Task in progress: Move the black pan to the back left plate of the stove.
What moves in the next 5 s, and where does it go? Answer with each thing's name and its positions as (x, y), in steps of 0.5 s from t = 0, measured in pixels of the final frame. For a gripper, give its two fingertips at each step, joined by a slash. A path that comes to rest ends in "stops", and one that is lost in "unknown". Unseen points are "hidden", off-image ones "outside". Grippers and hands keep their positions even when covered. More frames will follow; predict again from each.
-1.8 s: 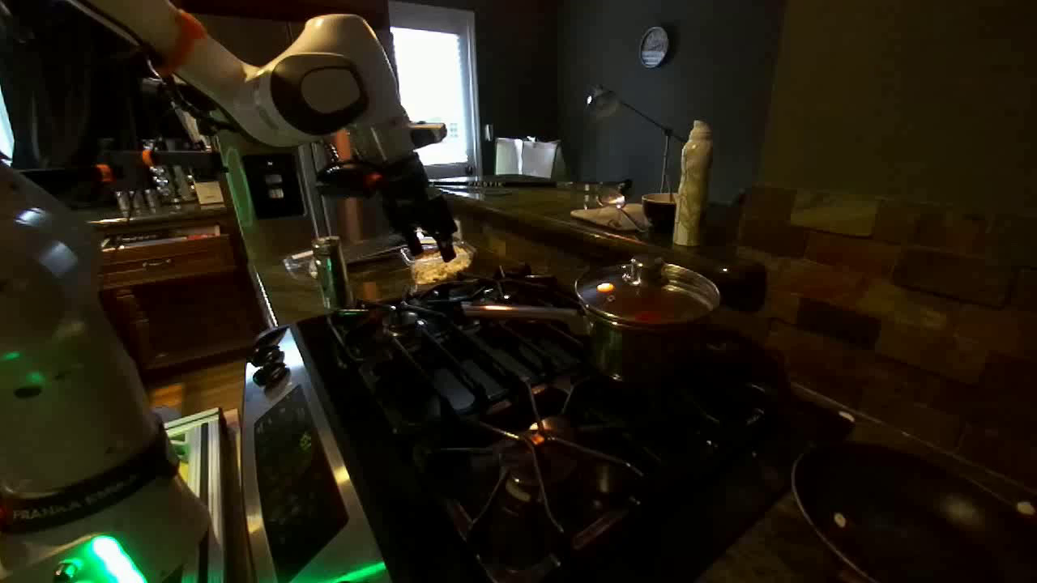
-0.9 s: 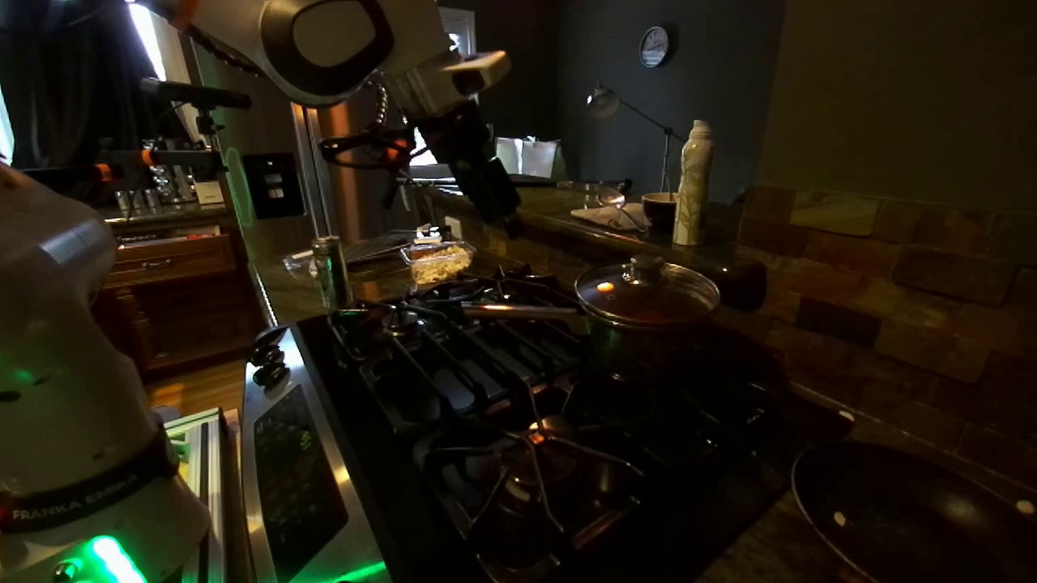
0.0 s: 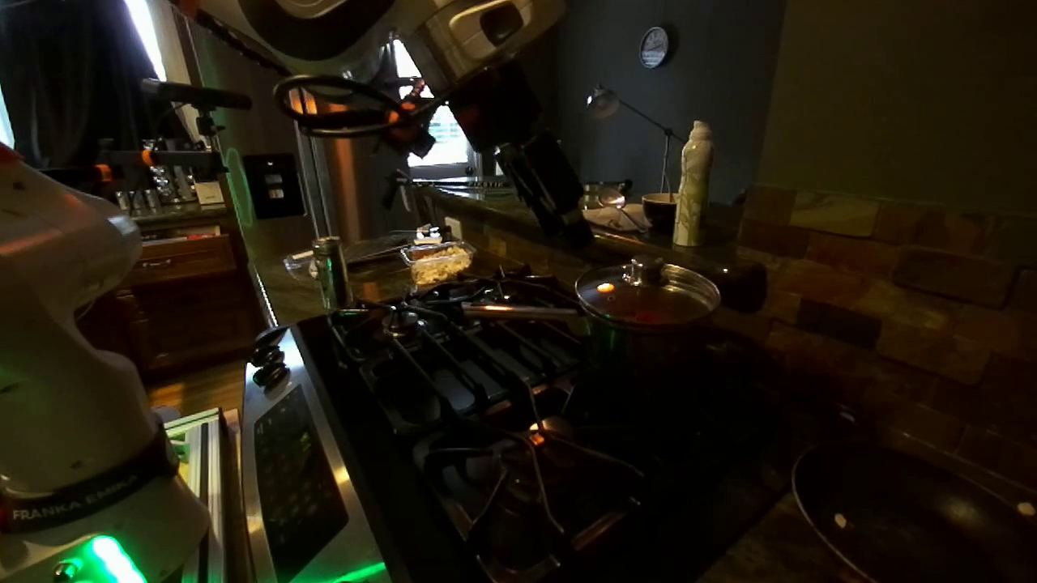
gripper: (584, 243)/(555, 233) (732, 383)/(657, 341) (759, 398)/(675, 353) (759, 400)/(673, 357) (791, 432)/(700, 391) (868, 520)/(757, 459) outside/(780, 518) outside/(809, 564) outside/(825, 578) outside outside

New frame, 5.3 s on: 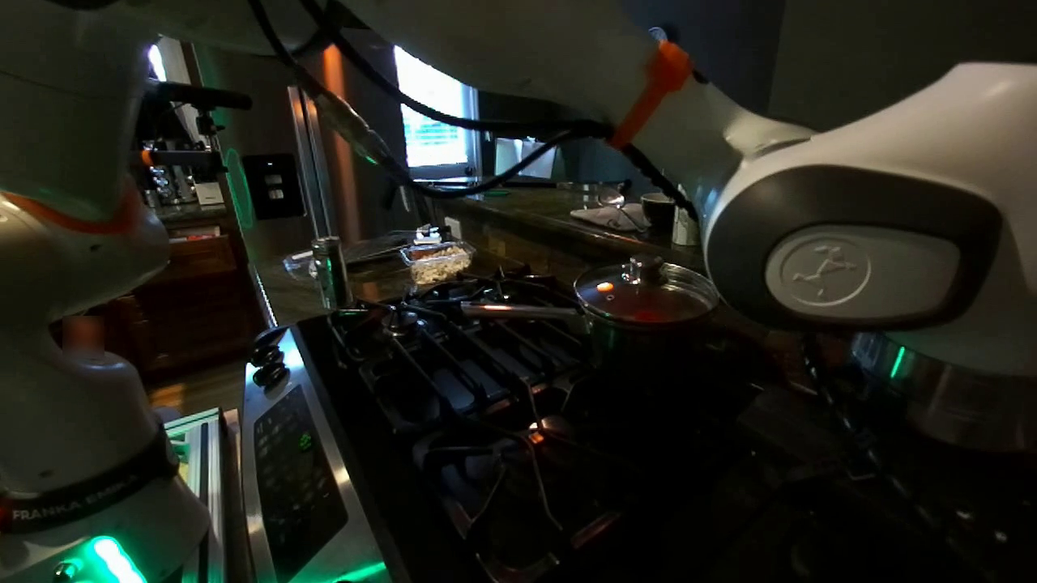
black frying pan: hidden (953, 512) (907, 419) (744, 262) (633, 218) (535, 259) (488, 263) (469, 230) (446, 201) (430, 192) (426, 194)
gripper: outside (816, 526)/(816, 525) (749, 453)/(749, 453) (661, 317)/(661, 316) (579, 286)/(579, 286) (481, 350)/(480, 350) (443, 345)/(442, 345) (455, 293)/(454, 293) (430, 249)/(430, 249) (400, 244)/(400, 244) (413, 237)/(413, 237)

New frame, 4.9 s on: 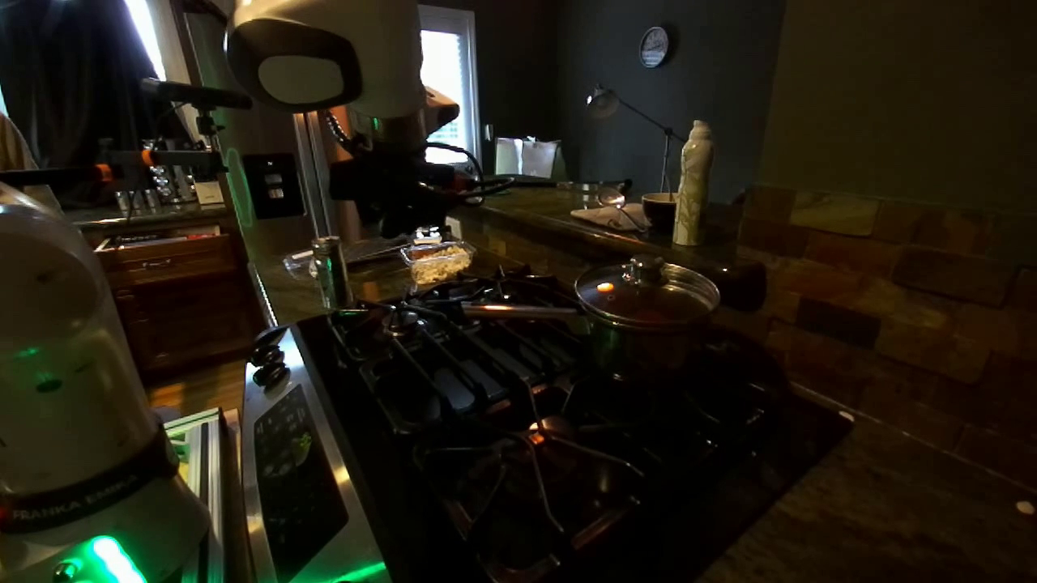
black frying pan: (425, 191) (434, 209) (436, 232) (443, 240) (460, 243) (465, 265) (468, 263) (470, 260) (473, 261) (476, 265) (485, 271)
gripper: (409, 238)/(408, 238) (425, 249)/(425, 249) (422, 271)/(422, 271) (427, 278)/(427, 278) (451, 279)/(451, 279) (453, 305)/(453, 305) (464, 296)/(463, 296) (461, 291)/(461, 291) (459, 293)/(459, 293) (463, 297)/(462, 297) (471, 304)/(471, 304)

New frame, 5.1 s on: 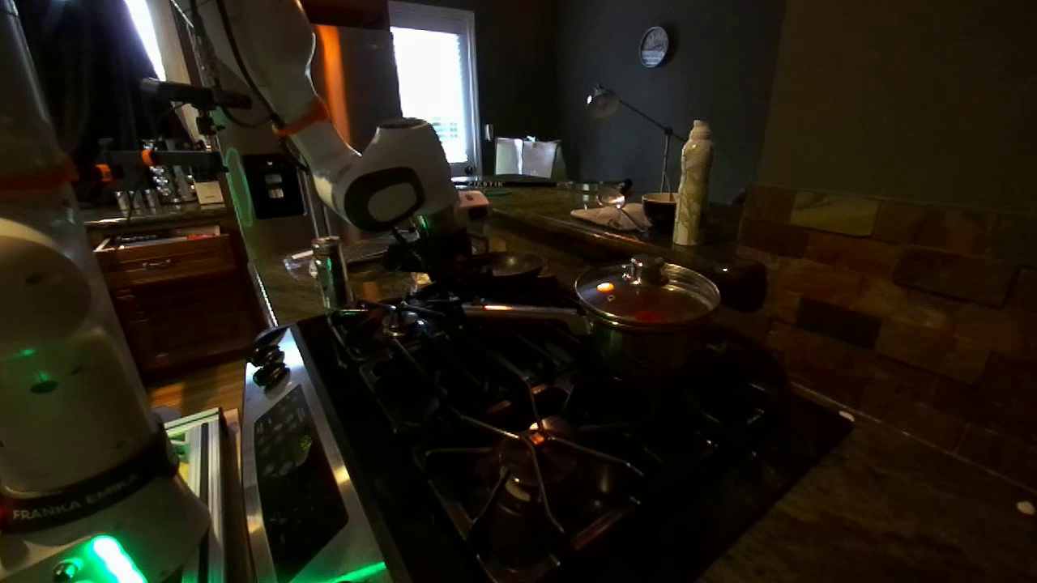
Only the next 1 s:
gripper: (471, 305)/(471, 305) (478, 310)/(466, 309) (493, 306)/(458, 305)

